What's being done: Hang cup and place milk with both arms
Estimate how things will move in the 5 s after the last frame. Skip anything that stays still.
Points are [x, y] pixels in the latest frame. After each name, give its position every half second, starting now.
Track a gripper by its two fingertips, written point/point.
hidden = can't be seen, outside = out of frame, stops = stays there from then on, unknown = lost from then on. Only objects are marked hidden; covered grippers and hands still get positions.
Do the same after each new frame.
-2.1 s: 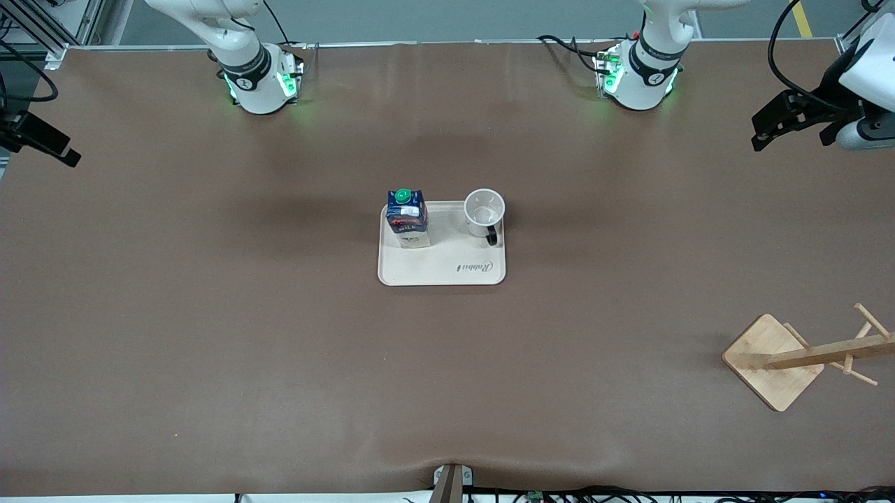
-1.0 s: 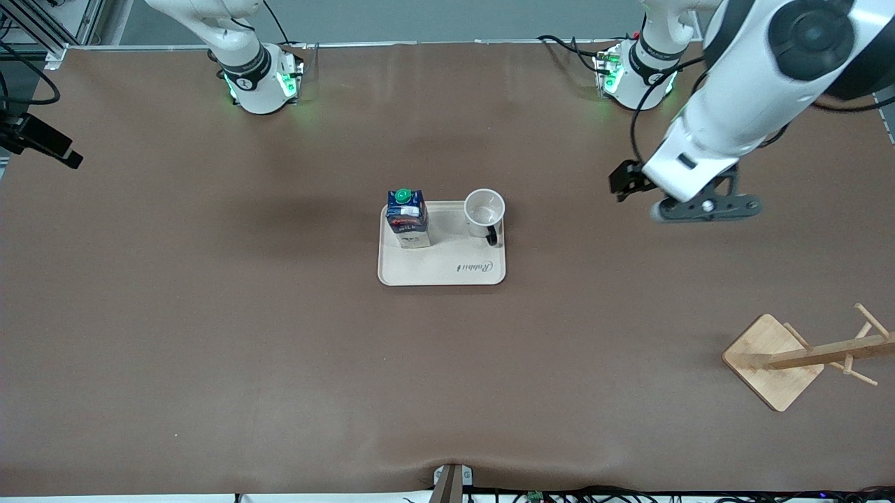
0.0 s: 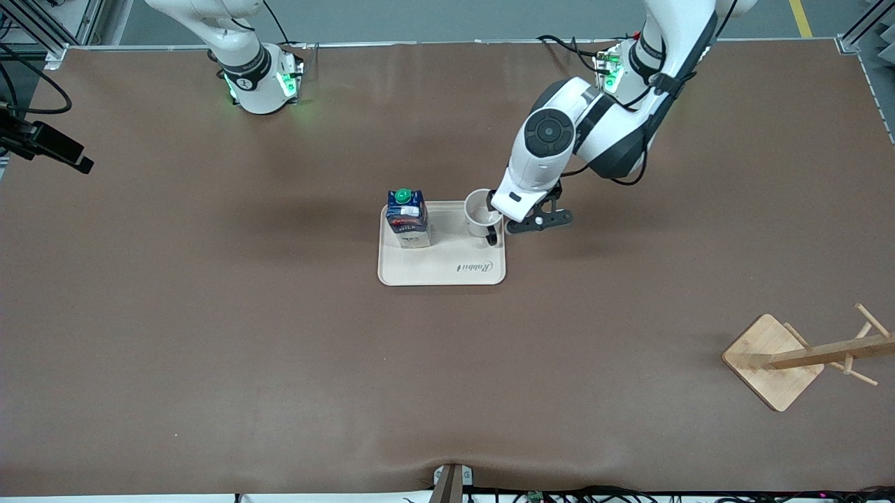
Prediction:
white smiley cup with black handle: [484, 214] [484, 214] [480, 217] [487, 229] [515, 249] [635, 269] [727, 244] [795, 239] [831, 257] [838, 269] [845, 282]
blue milk carton with green cap: [407, 218] [407, 218] [407, 218] [407, 218] [407, 218] [407, 218] [407, 218] [407, 218] [403, 218] [384, 218] [364, 218]
robot's left gripper: [500, 208]/[538, 201] [488, 205]/[515, 200] [492, 208]/[503, 206] [493, 219]/[495, 218] [535, 237]/[538, 237] [666, 260]/[669, 260] [760, 239]/[764, 240] [829, 235]/[833, 236] [866, 258]/[870, 259] [880, 271]/[884, 272] [885, 281]/[889, 282]
robot's right gripper: [37, 156]/[89, 168] [41, 155]/[93, 167] [64, 165]/[115, 176] [109, 179]/[160, 186] [126, 182]/[175, 187] [196, 187]/[242, 197] [276, 191]/[320, 202] [349, 209]/[390, 218] [378, 211]/[417, 220] [392, 208]/[424, 214] [372, 203]/[404, 210]

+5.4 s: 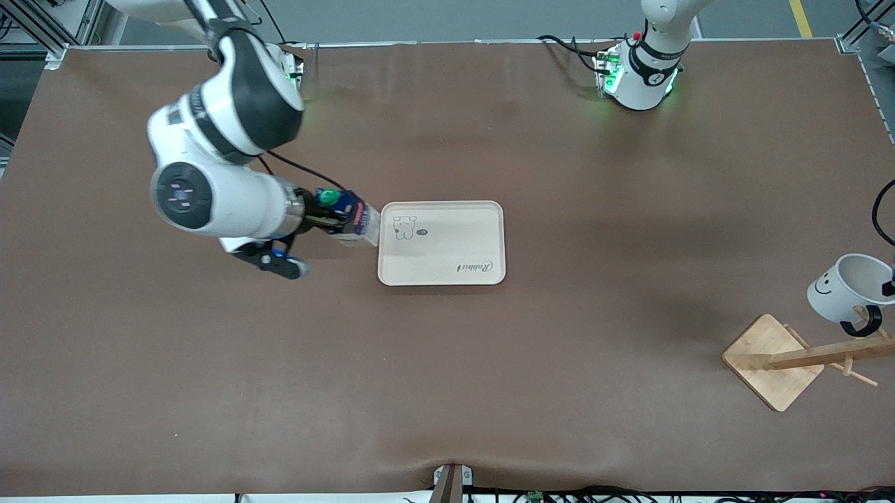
white smiley cup with black handle: [850, 292] [854, 303] [840, 322] stops
blue milk carton with green cap: [348, 218] [269, 212] [194, 221] [174, 226] [178, 225] stops
robot's left gripper: [887, 291]/[891, 292] outside [877, 290]/outside [832, 266]/[884, 263] [801, 251]/[858, 244] [812, 239]/[876, 236] [813, 212]/[882, 209] [797, 190]/[865, 185] [785, 174]/[849, 170] stops
robot's right gripper: [320, 210]/[348, 220] [233, 204]/[262, 213] [148, 211]/[177, 219] [128, 220]/[154, 225] [141, 219]/[167, 224] [140, 217]/[164, 223] [143, 215]/[167, 222] [143, 215]/[167, 222] [138, 212]/[172, 223] [130, 212]/[165, 222] [89, 208]/[128, 220]

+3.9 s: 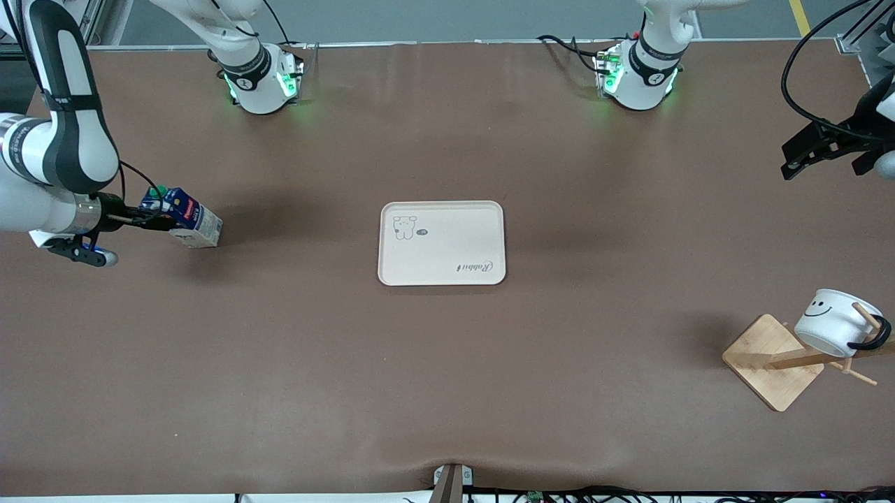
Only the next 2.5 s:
robot's right gripper: [138, 212]/[172, 223] [135, 212]/[170, 223] [96, 209]/[134, 220] [31, 208]/[80, 218] outside/[59, 192] [25, 143]/[83, 151]

